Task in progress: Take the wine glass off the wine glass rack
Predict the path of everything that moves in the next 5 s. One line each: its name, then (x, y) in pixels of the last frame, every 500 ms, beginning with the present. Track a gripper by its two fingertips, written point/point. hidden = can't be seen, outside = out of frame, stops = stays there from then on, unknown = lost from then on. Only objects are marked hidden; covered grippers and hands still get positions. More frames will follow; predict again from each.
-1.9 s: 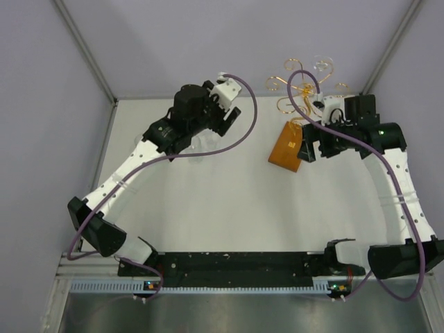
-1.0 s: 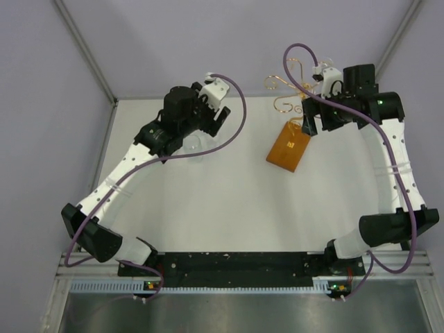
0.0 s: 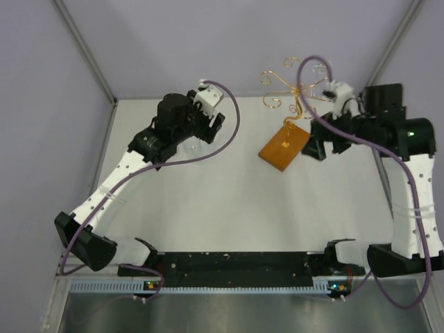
clear wine glass: (315, 85) (315, 85) (315, 85) (315, 85) (315, 85) (314, 85) (315, 86) (321, 86) (326, 85) (325, 90) (315, 89)
robot's left gripper: (205, 112)/(221, 126) (215, 130)/(228, 146) (221, 127)/(230, 144) (217, 137)/(225, 155) (218, 137)/(226, 154) (218, 136)/(226, 153) (219, 135)/(227, 152) (219, 138)/(227, 155) stops
robot's right gripper: (303, 150)/(323, 138) (349, 76)/(365, 77) (345, 77)/(353, 72) (324, 85)/(328, 74) (313, 86)/(315, 78) (309, 86)/(310, 83) (311, 84)/(311, 84) (320, 80)/(320, 80) (323, 80)/(323, 79) (321, 87)/(322, 86) (312, 86)/(313, 86)

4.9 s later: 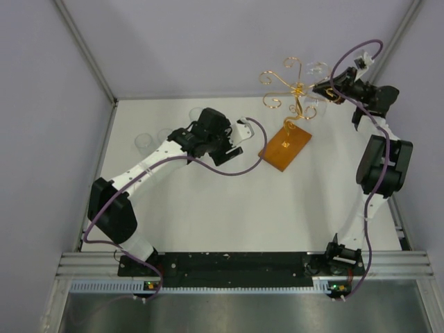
clear wine glass: (316, 90) (314, 82) (320, 77) (335, 99) (324, 133) (308, 165) (304, 182) (304, 184) (306, 188) (295, 177) (241, 150)
robot's left gripper: (221, 141)/(229, 158) (221, 141)/(229, 158) (221, 141)/(229, 158) (220, 146)/(227, 164) (243, 150)/(247, 172) (283, 165)/(281, 187) (303, 177)/(299, 198) (314, 185)/(308, 206) (317, 185)/(312, 206) (302, 165)/(303, 189) (240, 138)/(250, 157)
robot's right gripper: (313, 87)/(313, 87) (312, 77)/(312, 77) (317, 70)/(317, 70) (340, 91)/(341, 91) (327, 125)/(327, 126) (310, 158)/(310, 158) (302, 176)/(302, 177) (302, 177)/(302, 177) (301, 177)/(301, 183) (318, 153)/(319, 175) (326, 152)/(333, 171)

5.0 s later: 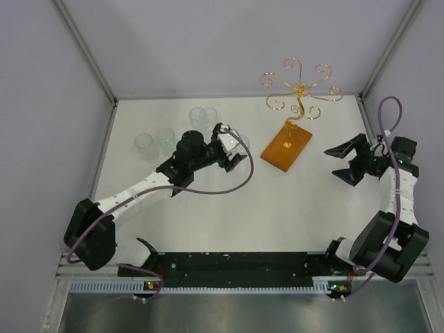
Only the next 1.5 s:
clear wine glass: (237, 148) (224, 150) (218, 152) (217, 153)
robot's left gripper: (235, 137)/(246, 155) (220, 137)/(232, 151) (214, 136)/(229, 149) (200, 125)/(221, 139)
robot's right gripper: (326, 152)/(333, 171) (325, 159)/(336, 176) (333, 158)/(349, 174) (343, 162)/(362, 178)

